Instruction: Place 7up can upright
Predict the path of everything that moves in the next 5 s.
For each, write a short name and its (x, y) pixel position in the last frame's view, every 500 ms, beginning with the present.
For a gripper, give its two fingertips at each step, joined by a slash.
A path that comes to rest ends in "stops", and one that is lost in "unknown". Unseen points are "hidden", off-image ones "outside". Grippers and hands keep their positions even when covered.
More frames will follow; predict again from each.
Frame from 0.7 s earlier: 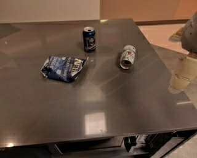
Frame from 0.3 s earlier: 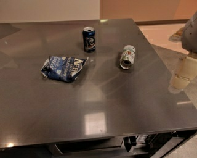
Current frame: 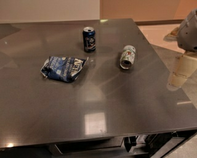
white and green 7up can: (128, 57) (128, 57) (128, 57) (128, 57) (128, 57) (128, 57) (128, 57) (128, 57) (130, 58) (129, 57) (127, 53)
robot gripper: (165, 39)/(172, 89) (152, 38)/(164, 83) (140, 37)/(158, 77) (131, 37)/(154, 72) (123, 38)/(151, 68) (119, 42)/(150, 67) (116, 45)/(148, 67) (115, 49)/(145, 67) (120, 57)/(137, 66) (120, 55)/(134, 64) (119, 50)/(132, 60)

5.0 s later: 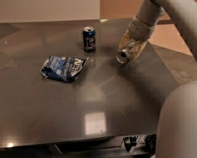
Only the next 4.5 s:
white and green 7up can: (127, 53) (124, 51) (123, 53) (123, 57) (123, 63) (121, 66) (119, 69) (117, 71) (116, 71) (116, 72)
robot gripper: (119, 50)/(132, 60) (116, 46)/(126, 58) (116, 46)/(123, 58) (118, 49)/(123, 61) (120, 54)/(123, 66) (119, 56)/(121, 69) (118, 59)/(119, 72) (117, 60)/(118, 73) (117, 61)/(117, 74) (116, 61)/(117, 75)

